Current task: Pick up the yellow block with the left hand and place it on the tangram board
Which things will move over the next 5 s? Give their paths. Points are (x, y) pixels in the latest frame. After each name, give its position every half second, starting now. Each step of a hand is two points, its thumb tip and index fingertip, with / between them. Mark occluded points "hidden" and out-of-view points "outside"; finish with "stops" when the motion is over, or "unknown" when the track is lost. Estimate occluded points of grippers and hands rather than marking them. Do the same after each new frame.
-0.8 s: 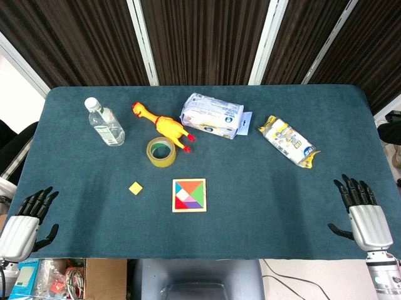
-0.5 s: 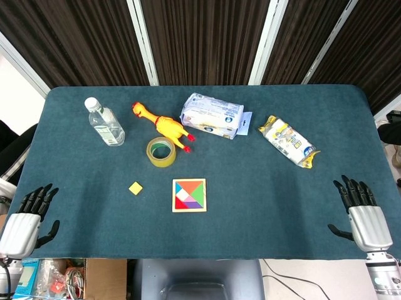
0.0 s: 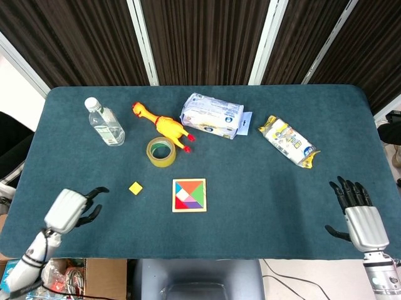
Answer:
yellow square block: (135, 188) (135, 188) (135, 188) (135, 188) (136, 189) (136, 189) (135, 190) (143, 190) (165, 193) (178, 194) (181, 195)
left robot hand: (100, 206)/(108, 191) (118, 192)/(130, 176) (125, 193)/(137, 177) (130, 194)/(142, 179) (132, 194)/(143, 181) (131, 194)/(141, 183) (132, 194)/(140, 184) (140, 195)/(148, 184) (161, 197)/(170, 185) (174, 197)/(183, 185) (178, 198)/(187, 185)
right robot hand: (326, 226)/(330, 182) (323, 229)/(326, 184) (322, 230)/(324, 185) (320, 231)/(322, 186) (321, 231)/(322, 186) (321, 231)/(322, 186) (320, 231)/(321, 186) (317, 232)/(317, 188) stops

